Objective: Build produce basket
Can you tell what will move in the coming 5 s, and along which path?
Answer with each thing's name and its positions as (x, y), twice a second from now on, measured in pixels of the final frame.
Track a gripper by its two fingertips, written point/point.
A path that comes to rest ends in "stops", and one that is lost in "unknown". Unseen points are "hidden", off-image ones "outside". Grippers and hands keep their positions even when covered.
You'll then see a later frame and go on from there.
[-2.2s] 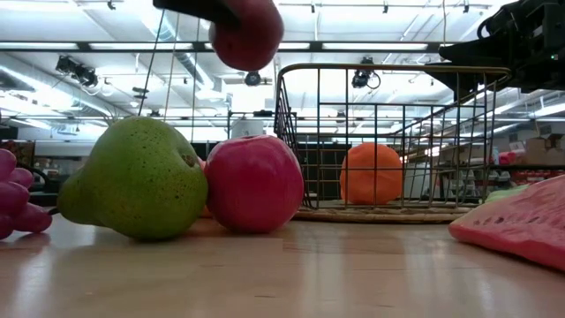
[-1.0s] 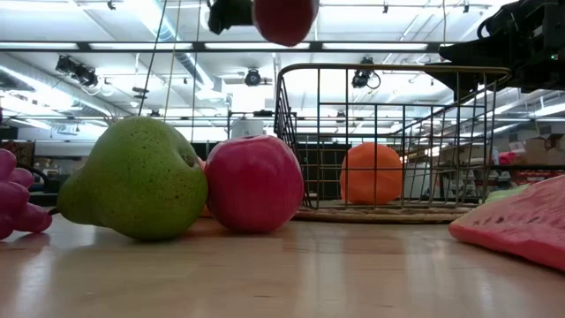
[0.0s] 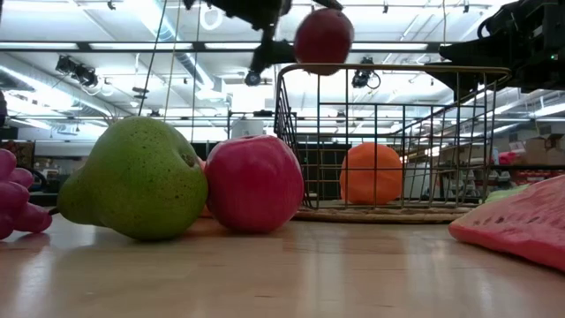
dark red apple: (323, 42) (347, 95) (349, 133) (349, 156) (353, 166) (359, 165) (362, 164) (359, 173) stops
robot's left gripper: (323, 59)/(344, 8) (349, 106)/(378, 76) (346, 130)/(375, 123) (351, 153)/(379, 154) (354, 162)/(386, 161) (363, 158)/(393, 159) (366, 156)/(396, 157) (368, 155)/(400, 155) (376, 145)/(411, 143) (376, 114)/(410, 116) (356, 71)/(381, 91)

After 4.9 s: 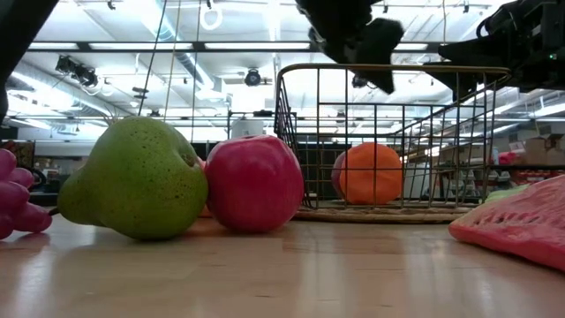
green pear: (138, 178) (138, 179) (132, 182) (132, 182) (132, 182) (132, 182) (132, 182) (132, 182) (132, 182) (127, 181) (123, 181)
robot's left gripper: (363, 74)/(390, 90) (332, 45)/(359, 66) (305, 36)/(330, 60) (245, 31)/(268, 50) (210, 14)/(228, 28) (186, 97)/(180, 105) (193, 123)/(183, 101) (176, 117)/(197, 78) (144, 169)/(176, 158) (155, 200)/(186, 208) (164, 207)/(182, 218)

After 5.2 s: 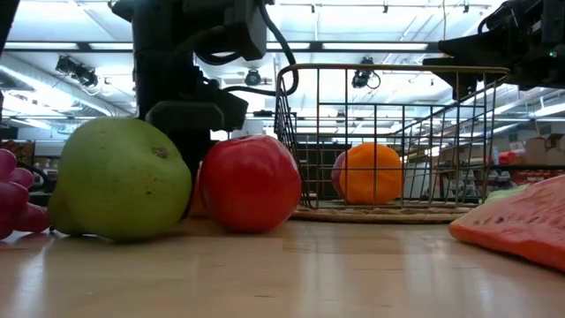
pinkish red apple: (182, 186) (180, 186) (162, 142) (219, 65) (290, 27) (328, 15) (356, 29) (363, 28) (362, 29) (369, 24) (372, 28)
robot's left gripper: (167, 207)/(183, 218) (173, 207)/(184, 216) (169, 167)/(171, 174) (233, 96)/(238, 85) (310, 50)/(317, 34) (357, 24)/(347, 29) (399, 20)/(376, 51) (405, 15)/(372, 55) (406, 22)/(353, 69) (406, 25)/(362, 61) (406, 26)/(365, 58)

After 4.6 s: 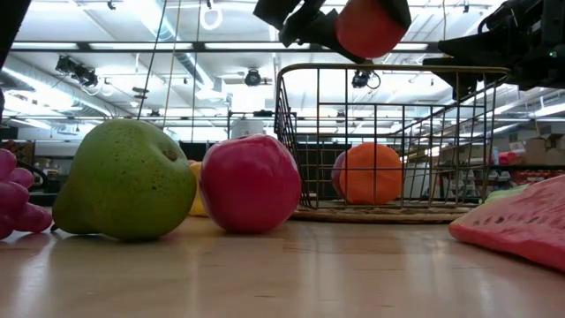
pinkish red apple: (371, 23) (373, 30) (364, 33) (328, 15) (313, 13) (320, 31) (326, 46) (327, 50) (328, 54) (317, 59) (312, 75)
robot's left gripper: (407, 25)/(364, 59) (408, 25)/(365, 62) (392, 54)/(368, 82) (341, 8)/outside (316, 22)/outside (342, 30)/outside (343, 67)/(348, 23) (340, 72)/(347, 28) (343, 74)/(356, 31) (322, 70)/(349, 53) (310, 74)/(334, 69)

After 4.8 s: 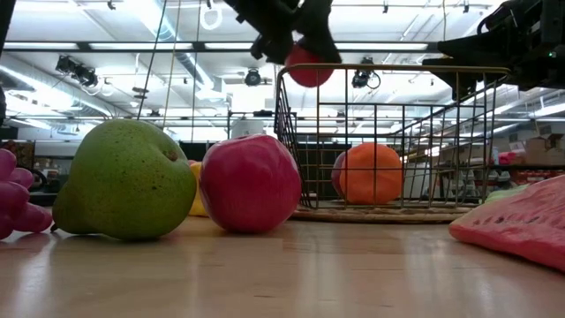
dark red apple: (358, 175) (358, 175) (358, 175) hidden (395, 174) (396, 174) (398, 174) (400, 174) hidden hidden hidden
pinkish red apple: (310, 63) (315, 93) (316, 128) (320, 156) (334, 163) (340, 163) (343, 163) (344, 165) (342, 171) (341, 176) (341, 176)
orange: (372, 174) (372, 174) (372, 174) (372, 174) (379, 175) (382, 175) (385, 175) (388, 175) stops
robot's left gripper: (314, 70)/(340, 62) (323, 90)/(347, 90) (315, 142)/(338, 144) (324, 166)/(343, 173) (343, 171)/(364, 179) (347, 170)/(370, 176) (347, 170)/(370, 176) (350, 172)/(377, 175) (363, 163)/(387, 169) (366, 162)/(389, 168) (355, 133)/(375, 136)

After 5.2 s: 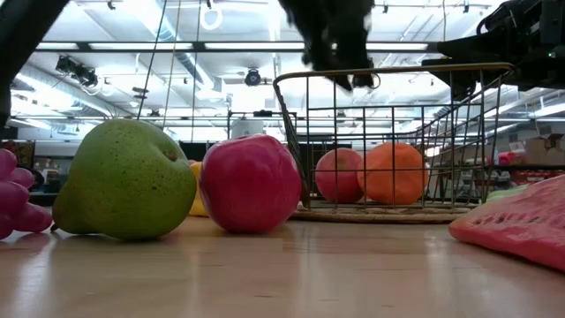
small red fruit: hidden hidden hidden hidden hidden hidden hidden hidden (245, 89) (298, 17) (311, 6)
robot's left gripper: (353, 91)/(373, 86) (301, 78)/(312, 83) (241, 104)/(255, 101) (202, 156)/(188, 151) (203, 164)/(178, 165) (199, 188)/(178, 191) (195, 190)/(175, 193) (197, 168)/(179, 170) (262, 83)/(253, 76) (315, 7)/(298, 2) outside/(296, 25)

